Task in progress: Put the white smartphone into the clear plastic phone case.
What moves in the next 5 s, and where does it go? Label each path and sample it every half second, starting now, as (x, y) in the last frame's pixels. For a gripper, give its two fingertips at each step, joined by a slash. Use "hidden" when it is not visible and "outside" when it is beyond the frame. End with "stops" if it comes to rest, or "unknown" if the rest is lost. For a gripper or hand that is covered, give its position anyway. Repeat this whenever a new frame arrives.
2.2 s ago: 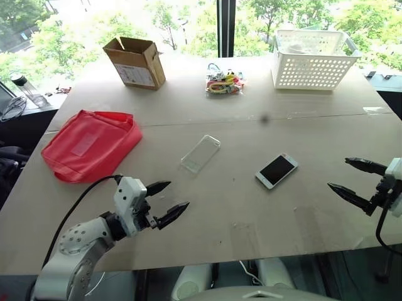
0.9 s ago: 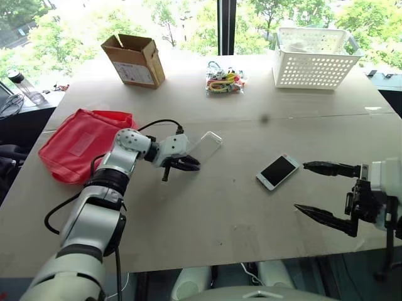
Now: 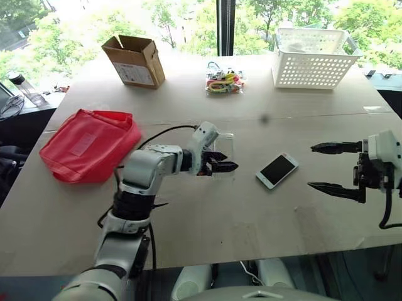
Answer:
clear plastic phone case: (224, 154) (228, 152) (221, 153) (222, 154) (226, 153) (228, 155) (230, 164) stops
white smartphone: (277, 171) (282, 172) (281, 171) (279, 170) (280, 170) (281, 171) (279, 171) (279, 171) (282, 171) (286, 170) (285, 168)
left gripper: (227, 157)/(239, 166) (220, 154)/(219, 170) (222, 162)/(220, 171) (235, 160)/(238, 167) (235, 158)/(239, 164) (226, 162)/(227, 165) (229, 161)/(233, 172) (223, 149)/(232, 169) (218, 151)/(228, 170) stops
right gripper: (311, 148)/(307, 183) (313, 148)/(307, 185) (313, 149)/(306, 186) (309, 147)/(302, 183) (308, 150)/(301, 184) (309, 152)/(299, 184) (305, 148)/(288, 174) (287, 154)/(267, 171) (279, 160)/(257, 174) (298, 173)/(275, 183) (293, 167)/(272, 175)

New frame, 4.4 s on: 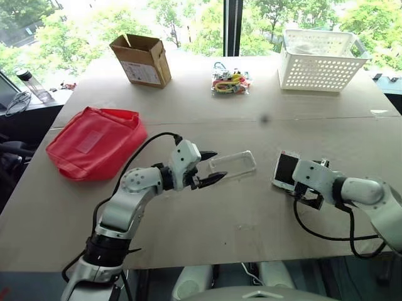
clear plastic phone case: (232, 166) (231, 166) (229, 166) (226, 166) (224, 166) (225, 166) (226, 166) (226, 166) (224, 166) (222, 167) (220, 168)
white smartphone: (286, 171) (285, 168) (284, 166) (283, 159) (279, 156) (266, 161) (270, 163) (269, 162) (264, 160) (248, 161) (233, 162)
left gripper: (218, 153)/(228, 172) (219, 153)/(229, 172) (220, 152)/(229, 171) (218, 148)/(228, 169) (213, 145)/(224, 166) (197, 147)/(210, 165) (181, 155)/(195, 172) (187, 149)/(201, 168) (184, 152)/(199, 172) (174, 162)/(189, 181) (166, 170)/(181, 188)
right gripper: (299, 174)/(276, 185) (294, 168)/(273, 176) (290, 162)/(271, 168) (292, 157)/(274, 164) (289, 153)/(273, 160) (266, 150)/(258, 162) (257, 145)/(251, 158) (277, 153)/(263, 170) (273, 153)/(261, 168) (250, 151)/(248, 169) (231, 150)/(238, 171)

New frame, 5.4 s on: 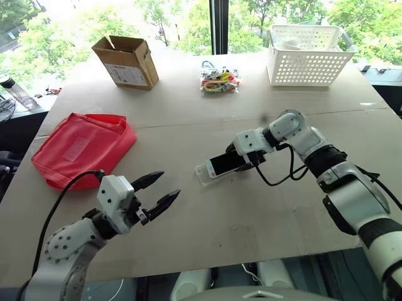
clear plastic phone case: (219, 169) (219, 169) (218, 171) (218, 171) (218, 170) (217, 168) (241, 152) (249, 157) (249, 157) (249, 159) (252, 161)
white smartphone: (230, 162) (231, 162) (226, 166) (223, 167) (223, 165) (222, 163) (247, 151) (256, 157) (257, 157) (258, 157) (261, 159)
left gripper: (165, 172)/(181, 189) (167, 168)/(183, 186) (166, 171)/(183, 189) (165, 172)/(182, 189) (167, 171)/(183, 188) (170, 170)/(186, 187) (171, 168)/(188, 186) (178, 161)/(192, 179) stops
right gripper: (227, 150)/(236, 171) (228, 150)/(237, 171) (223, 154)/(232, 174) (220, 154)/(231, 175) (221, 152)/(233, 176) (222, 152)/(228, 173) (250, 142)/(248, 162) (263, 150)/(255, 169) (268, 151)/(260, 170) (272, 152)/(263, 172) (274, 152)/(268, 173)

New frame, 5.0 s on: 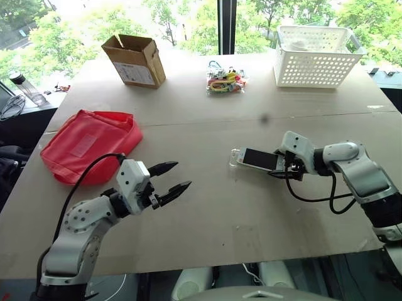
white smartphone: (261, 159) (256, 162) (256, 162) (254, 163) (254, 162) (254, 161) (254, 161) (253, 164) (252, 165) stops
left gripper: (178, 162)/(192, 182) (178, 164)/(192, 182) (178, 164)/(192, 183) (178, 164)/(192, 183) (177, 163)/(192, 184) (176, 161)/(192, 186) (176, 158)/(192, 185) (177, 156)/(193, 182) (177, 156)/(194, 182) (179, 155)/(195, 183) (183, 155)/(199, 183)
right gripper: (274, 152)/(268, 173) (267, 149)/(263, 174) (266, 151)/(263, 177) (264, 154)/(264, 174) (264, 153)/(263, 173) (263, 152)/(262, 172) (263, 152)/(262, 172) (262, 155)/(262, 175) (261, 155)/(261, 176) (255, 154)/(254, 177) (244, 158)/(243, 171)

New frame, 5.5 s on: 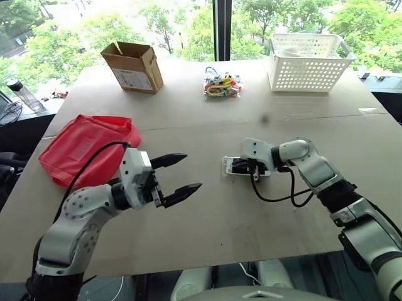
left gripper: (187, 155)/(202, 184) (189, 154)/(202, 183) (187, 157)/(200, 184) (196, 156)/(208, 182) (211, 171)/(212, 173) (216, 169)/(217, 171) (220, 168)/(220, 170) (224, 167)/(225, 169) (223, 167)/(224, 169) (217, 161)/(218, 164) (229, 164)/(229, 166)
right gripper: (232, 163)/(232, 166) (230, 165)/(229, 168) (229, 167)/(227, 170) (237, 164)/(236, 167) (278, 160)/(277, 163) (278, 162)/(278, 165) (279, 164)/(278, 167) (278, 164)/(278, 167) (272, 163)/(272, 166) (283, 149)/(283, 152) (265, 154)/(265, 157)

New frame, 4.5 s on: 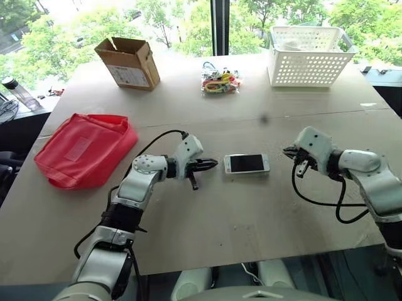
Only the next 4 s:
left gripper: (217, 161)/(218, 164) (229, 164)/(229, 166) (225, 165)/(227, 168) (217, 164)/(218, 166) (228, 165)/(229, 168) (240, 165)/(241, 168) stops
right gripper: (283, 149)/(283, 152) (265, 154)/(265, 157) (268, 157)/(268, 160) (270, 162)/(270, 164) (266, 160)/(266, 163) (263, 158)/(263, 161) (259, 162)/(259, 165) (259, 170)/(259, 172) (261, 174)/(260, 177)

